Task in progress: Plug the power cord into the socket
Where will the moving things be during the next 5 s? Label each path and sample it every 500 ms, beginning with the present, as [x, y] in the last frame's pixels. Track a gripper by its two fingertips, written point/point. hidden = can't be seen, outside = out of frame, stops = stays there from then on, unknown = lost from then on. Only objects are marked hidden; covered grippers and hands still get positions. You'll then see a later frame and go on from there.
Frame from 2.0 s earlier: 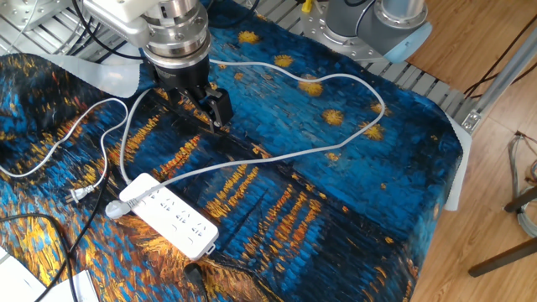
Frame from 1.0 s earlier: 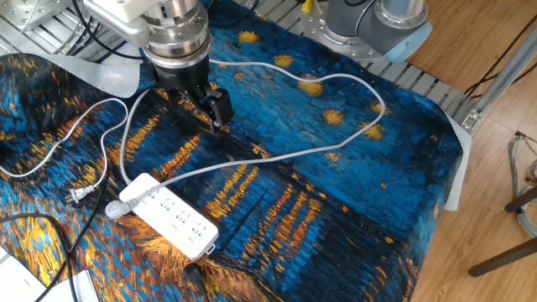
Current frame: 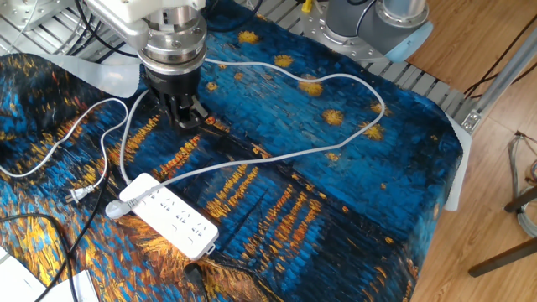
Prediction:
gripper: [181, 126]/[179, 125] [176, 127]/[176, 126] [176, 127]/[176, 127] [176, 126]/[176, 126] [175, 121]/[175, 120] [174, 122]/[173, 121] [175, 123]/[174, 122] [174, 126]/[174, 126] [169, 129]/[168, 128] [169, 130]/[168, 130] [164, 134]/[164, 134]

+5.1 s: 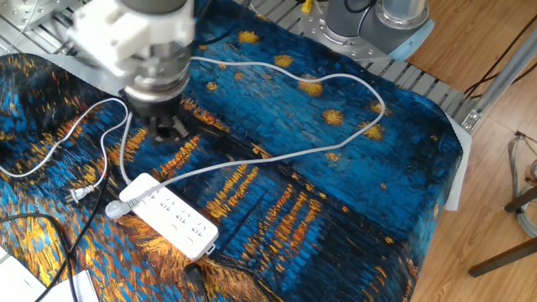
gripper: [157, 140]/[156, 138] [129, 160]/[128, 158] [124, 174]/[123, 173] [117, 189]/[110, 184] [103, 211]/[92, 203] [90, 218]/[77, 209] [69, 210]/[55, 202] [86, 221]/[68, 212] [99, 220]/[82, 210] [110, 226]/[93, 217] [117, 219]/[101, 210]

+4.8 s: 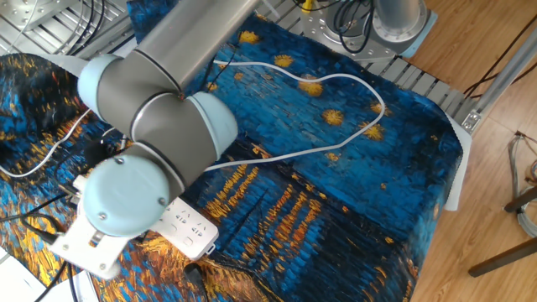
gripper: [115, 224]/[99, 216] [119, 214]/[102, 206] [118, 222]/[98, 213] [117, 226]/[98, 216] [119, 217]/[102, 206] [124, 219]/[107, 207] [124, 222]/[107, 210] [123, 221]/[107, 208] [127, 219]/[112, 205] [124, 213]/[111, 199] [123, 216]/[111, 201]

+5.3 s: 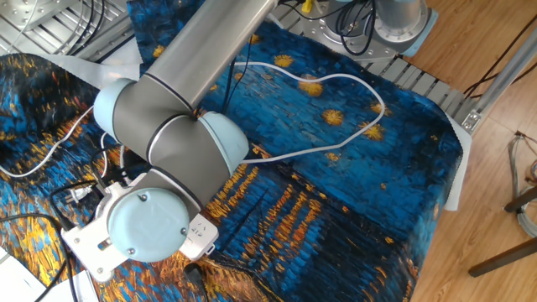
grey power cord plug: hidden hidden hidden hidden hidden hidden hidden hidden [131, 218] [141, 216] [149, 211]
gripper: [124, 218]/[113, 203] [124, 215]/[113, 201] [123, 212]/[113, 199] [123, 211]/[113, 198] [123, 211]/[113, 198] [120, 206]/[115, 200] [119, 206]/[118, 205] [118, 210]/[117, 209] [134, 214]/[133, 214] [149, 213]/[148, 212] [150, 208]/[149, 208]

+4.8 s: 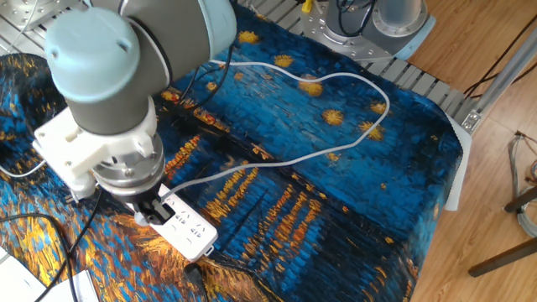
grey power cord plug: [147, 214] [150, 209] [150, 213] [155, 202] [158, 197] [160, 198] [164, 199] [167, 198] stops
gripper: [148, 211]/[147, 211] [150, 204]/[150, 204] [150, 213]/[150, 213] [155, 205]/[154, 205] [160, 196]/[160, 195] [160, 198]/[159, 197] [165, 200]/[164, 199] [168, 196]/[168, 196] stops

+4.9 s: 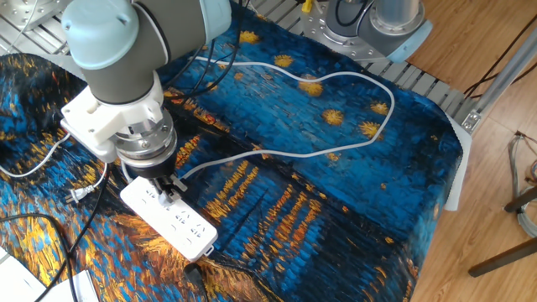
grey power cord plug: [169, 196] [169, 196] [169, 196] [169, 196] [169, 196] [168, 197] [168, 199] [168, 199] [168, 200] [167, 200] [155, 206]
white power strip: [169, 217] [169, 217] [169, 217] [169, 217] [169, 217] [168, 218] [168, 219] [168, 219] [168, 219] [167, 220] [155, 227]
gripper: [170, 195]/[169, 194] [169, 195]/[169, 195] [169, 195]/[169, 194] [169, 195]/[169, 195] [170, 195]/[169, 195] [169, 196]/[168, 196] [169, 199]/[168, 199] [170, 197]/[170, 196] [168, 198]/[168, 198] [160, 205]/[159, 205] [157, 206]/[156, 206]

